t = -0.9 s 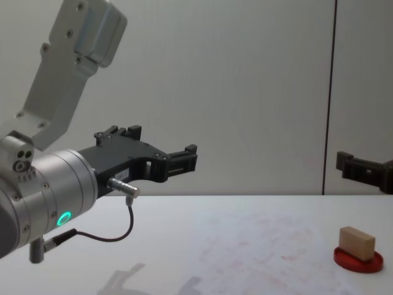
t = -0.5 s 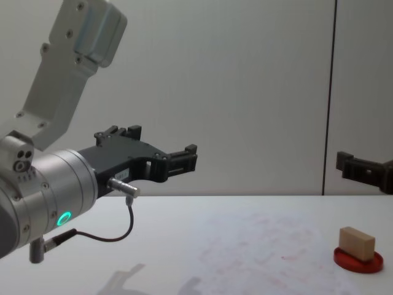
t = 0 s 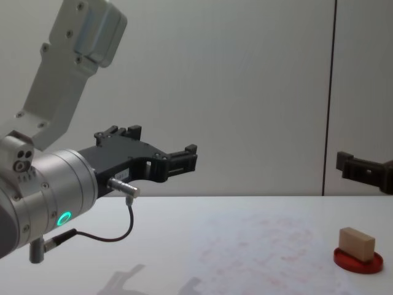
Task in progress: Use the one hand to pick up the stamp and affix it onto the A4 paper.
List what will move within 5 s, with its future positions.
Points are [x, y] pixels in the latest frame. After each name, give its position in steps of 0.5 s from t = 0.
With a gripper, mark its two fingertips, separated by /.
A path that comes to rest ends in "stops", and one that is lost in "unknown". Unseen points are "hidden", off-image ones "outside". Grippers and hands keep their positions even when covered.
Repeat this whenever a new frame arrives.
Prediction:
wooden block stamp: [357, 244] [357, 244] [357, 244] [357, 244] [357, 244] [357, 244] [354, 242] [332, 232] [310, 223] [279, 230] [248, 249]
right gripper: [341, 160]/[392, 152] [351, 169]/[392, 160] [357, 200]/[392, 189] [358, 227]/[392, 214] [351, 245]/[392, 232] [344, 253]/[386, 242] [343, 252]/[374, 243] [325, 240]/[351, 233] [307, 228]/[327, 223] [277, 236]/[296, 230] [246, 254]/[265, 248]

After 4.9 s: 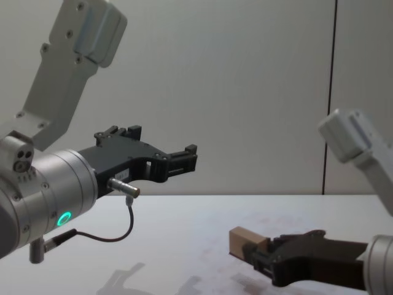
wooden block stamp: [249, 246] [243, 261] [239, 270] [244, 252] [274, 207] [312, 206] [351, 216] [362, 227] [364, 235] [363, 239] [363, 241]
right gripper: [247, 251]/[266, 245] [241, 266]/[262, 259] [238, 274]/[259, 267] [242, 256]/[262, 250] [272, 212]/[290, 207] [310, 210]/[328, 205] [349, 220]/[367, 215] [360, 231]/[377, 226] [362, 239]/[379, 234] [361, 243]/[379, 238] [357, 244]/[382, 236]

